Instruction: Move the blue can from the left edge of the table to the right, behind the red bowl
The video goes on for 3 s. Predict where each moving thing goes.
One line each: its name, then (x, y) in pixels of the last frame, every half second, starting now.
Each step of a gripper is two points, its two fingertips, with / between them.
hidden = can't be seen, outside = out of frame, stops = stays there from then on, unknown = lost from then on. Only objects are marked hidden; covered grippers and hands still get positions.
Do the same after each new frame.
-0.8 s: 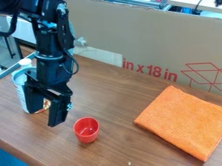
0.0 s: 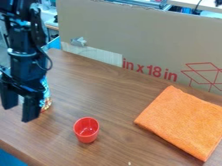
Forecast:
blue soup can: (33, 90) (33, 90) (33, 90) (46, 84) (66, 76) (72, 73) (72, 73)
black robot gripper: (10, 107)/(30, 120) (2, 97)/(17, 108) (3, 100)/(20, 110) (22, 93)/(38, 102) (45, 82)/(60, 90) (50, 81)/(64, 88) (32, 74)/(49, 82)

